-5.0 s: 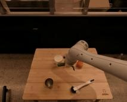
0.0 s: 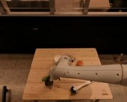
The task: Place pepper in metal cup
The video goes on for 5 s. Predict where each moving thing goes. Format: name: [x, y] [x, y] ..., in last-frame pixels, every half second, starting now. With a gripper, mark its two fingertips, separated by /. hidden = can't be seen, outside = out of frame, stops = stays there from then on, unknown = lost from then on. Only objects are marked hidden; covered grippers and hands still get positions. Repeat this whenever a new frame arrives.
green pepper: [46, 79] [46, 79] [46, 80] [46, 80] [46, 81] [45, 83] stops
robot gripper: [50, 80]/[49, 76] [51, 81]/[49, 77] [51, 81]/[49, 77] [51, 82]/[49, 78] [50, 83]/[48, 79] [50, 83]/[47, 80] [50, 84]/[46, 80] [49, 84]/[46, 81] [49, 85]/[45, 81] [49, 84]/[45, 81] [49, 84]/[45, 80]

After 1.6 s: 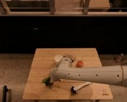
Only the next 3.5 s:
green pepper: [46, 80] [46, 82] [45, 83] stops
robot gripper: [51, 82]/[49, 78] [50, 83]/[48, 79] [50, 83]/[47, 80] [50, 84]/[46, 81] [49, 84]/[46, 81] [49, 85]/[45, 81] [49, 84]/[45, 81] [49, 85]/[44, 80]

